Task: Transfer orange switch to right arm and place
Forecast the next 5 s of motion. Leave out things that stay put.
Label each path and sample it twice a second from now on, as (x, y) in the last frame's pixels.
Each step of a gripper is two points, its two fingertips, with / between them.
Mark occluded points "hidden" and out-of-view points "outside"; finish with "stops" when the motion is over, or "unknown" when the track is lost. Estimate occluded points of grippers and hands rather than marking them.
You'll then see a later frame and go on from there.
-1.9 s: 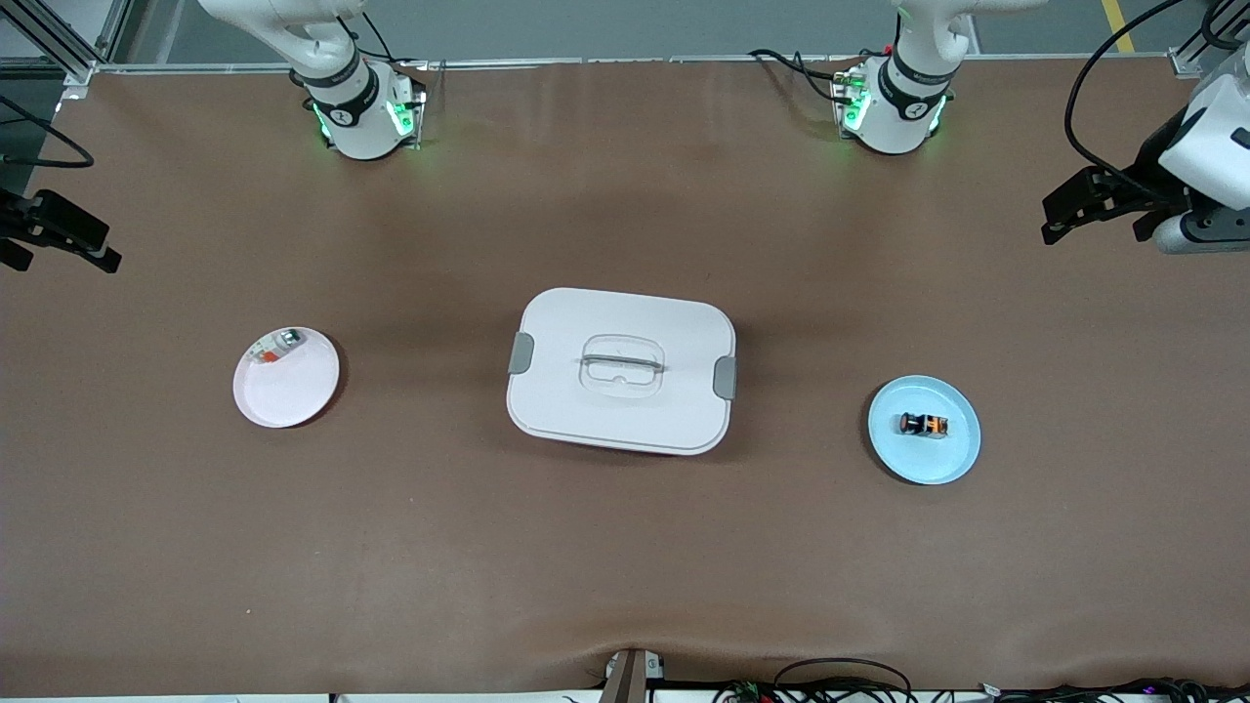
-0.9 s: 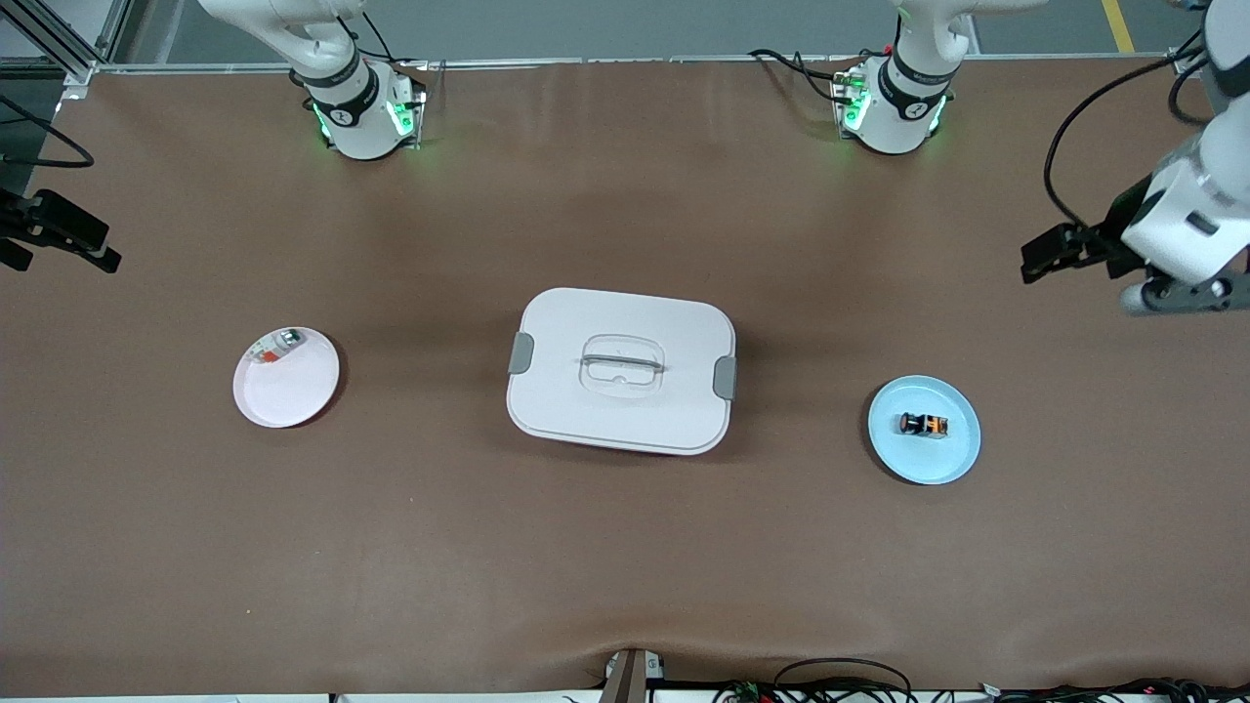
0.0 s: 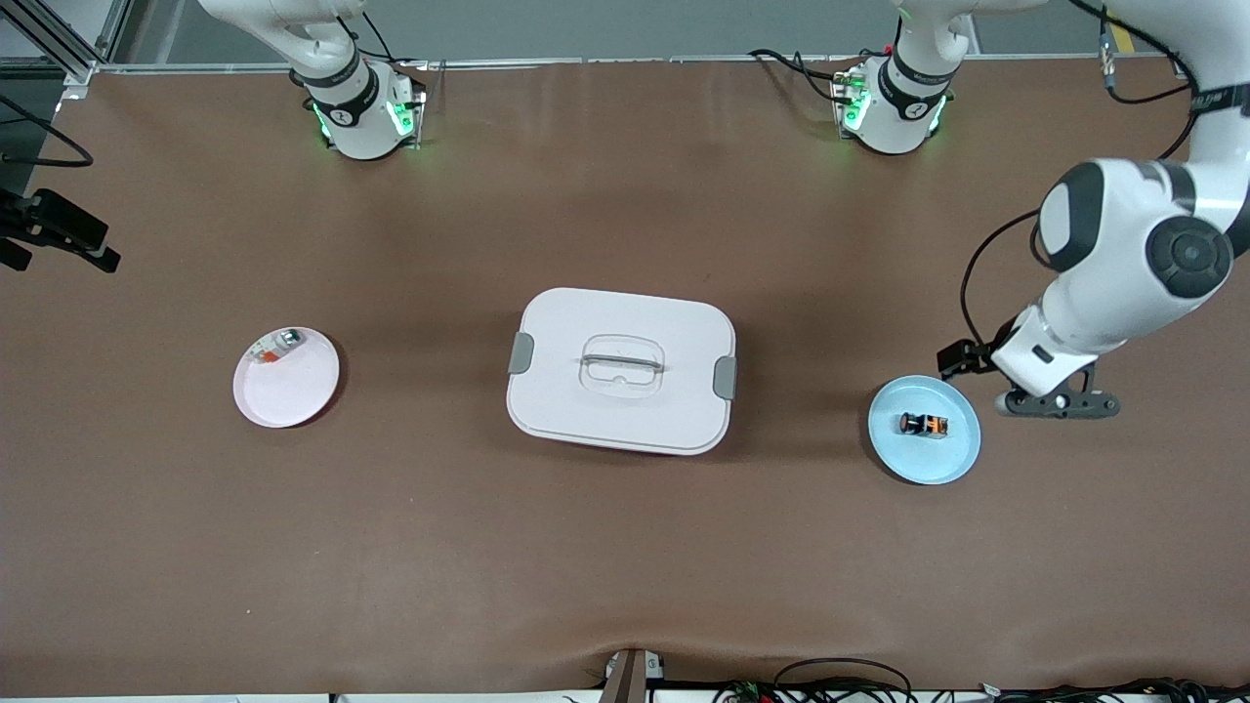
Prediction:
orange and black switch: (924, 424) (924, 424) (924, 424) (924, 424) (924, 424) (927, 421) (934, 416) (938, 410) (892, 383) (810, 346) (741, 309)
robot's left gripper: (946, 377)/(1009, 379) (934, 415)/(992, 419) (917, 427)/(971, 432) (907, 426)/(960, 431) (901, 426)/(953, 431) (902, 425)/(942, 430) (911, 433)/(951, 437) (926, 416)/(970, 421) (883, 392)/(926, 388) (799, 359)/(837, 338) (710, 306)/(745, 276)
robot's right gripper: (30, 263)/(113, 265) (30, 263)/(113, 265) (30, 263)/(112, 265) (30, 263)/(113, 265) (30, 263)/(113, 265) (30, 263)/(113, 265) (30, 263)/(113, 265) (30, 263)/(112, 265) (58, 250)/(140, 249) (221, 205)/(300, 206) (414, 174)/(488, 179)

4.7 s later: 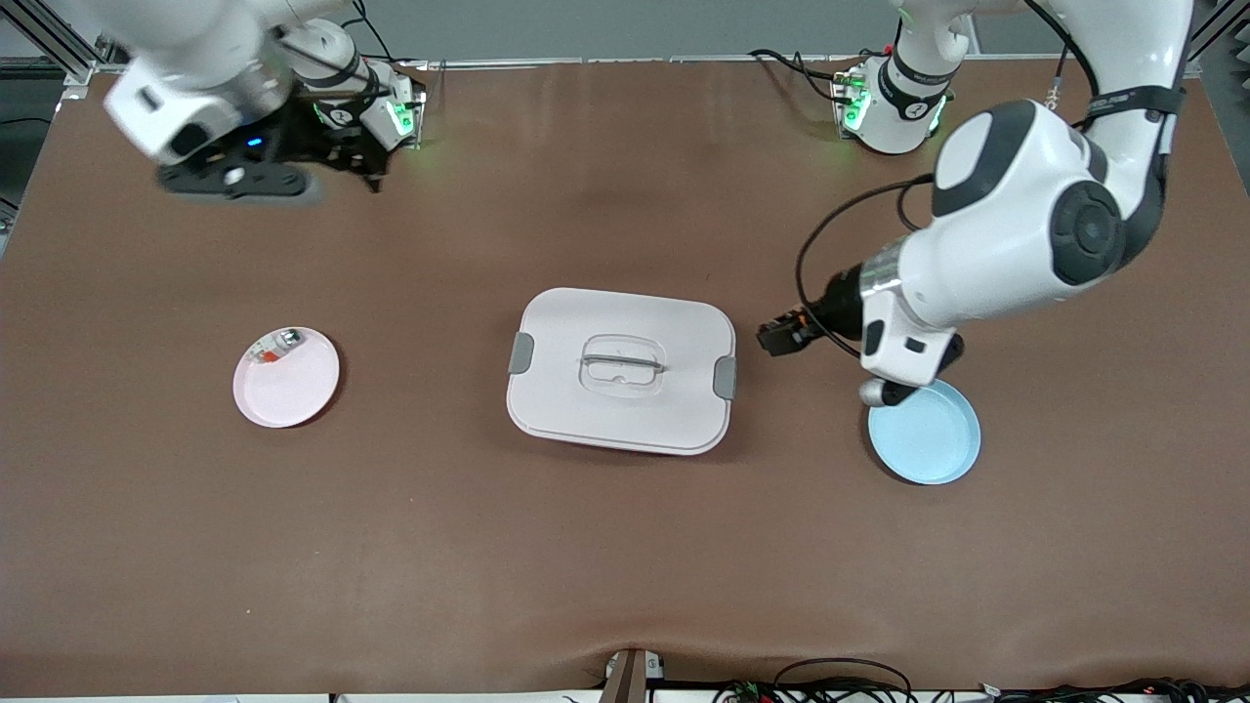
orange and black switch: (777, 332) (722, 296) (667, 260) (630, 261) (619, 258) (616, 256) (614, 254) (611, 252) (610, 252) (609, 252) (591, 255)
robot's left gripper: (764, 341)/(802, 316) (686, 290)/(720, 258) (640, 286)/(670, 250) (600, 286)/(629, 249) (589, 278)/(617, 238) (590, 283)/(618, 243) (584, 276)/(612, 237) (583, 275)/(611, 236) (582, 274)/(610, 235) (582, 274)/(610, 235) (584, 287)/(621, 234)
robot's right gripper: (294, 183)/(373, 185) (467, 183)/(536, 187) (529, 199)/(581, 199) (567, 202)/(610, 210) (595, 227)/(639, 237) (596, 237)/(640, 250) (596, 247)/(640, 262) (598, 246)/(640, 261) (615, 254)/(634, 261) stops

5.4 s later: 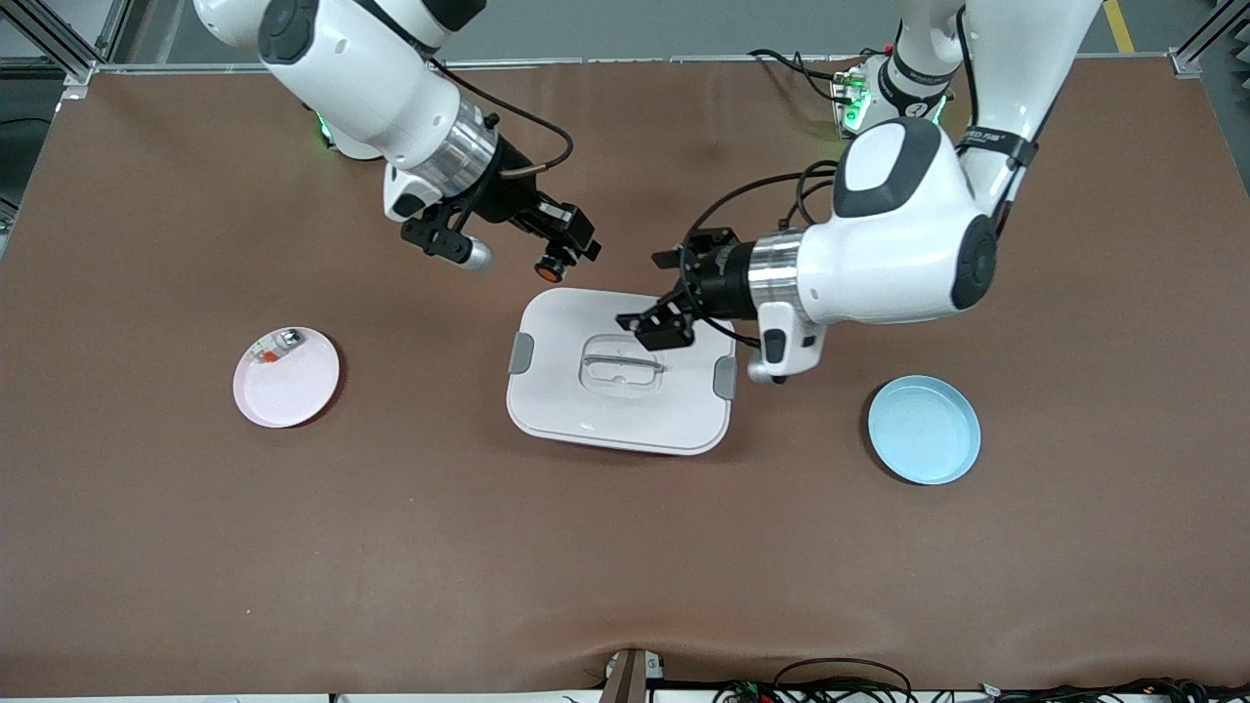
orange and black switch: (555, 262) (516, 260) (419, 271) (300, 302) (247, 350) (261, 370) (284, 379) (288, 381) stops
robot's left gripper: (622, 320)/(654, 263) (710, 371)/(744, 319) (824, 370)/(870, 323) (940, 339)/(1004, 304) (1019, 293)/(1103, 281) (1021, 269)/(1106, 262) (1025, 271)/(1109, 264) (1032, 269)/(1116, 266) (1049, 257)/(1134, 257) stops
robot's right gripper: (574, 247)/(596, 254) (515, 244)/(542, 238) (401, 267)/(425, 250) (279, 310)/(297, 287) (220, 367)/(235, 343) (244, 396)/(255, 374) (268, 397)/(276, 376) (271, 399)/(279, 379) (275, 396)/(283, 376) (274, 398)/(283, 374) (262, 411)/(280, 365)

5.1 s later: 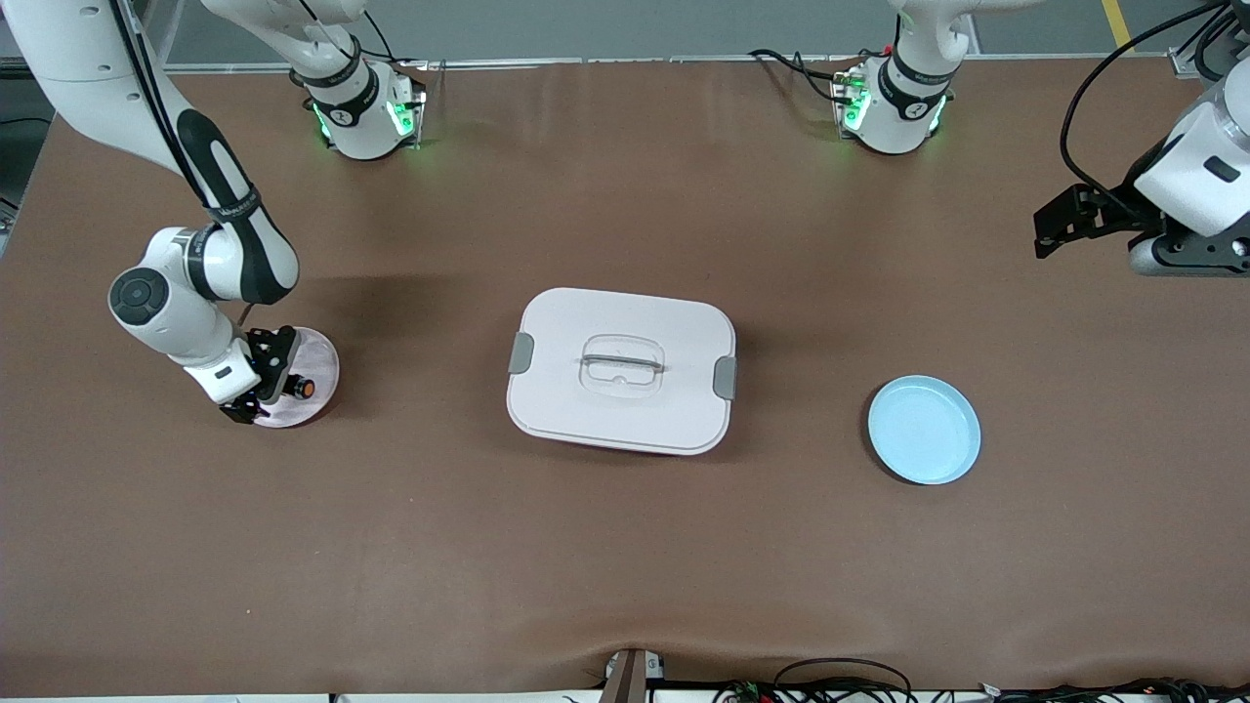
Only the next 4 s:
robot's right gripper: (260, 413)/(278, 367) (245, 395)/(268, 346) (230, 340)/(270, 294) (205, 303)/(263, 271) (121, 258)/(197, 252) (16, 258)/(106, 256) (29, 273)/(117, 271) stops

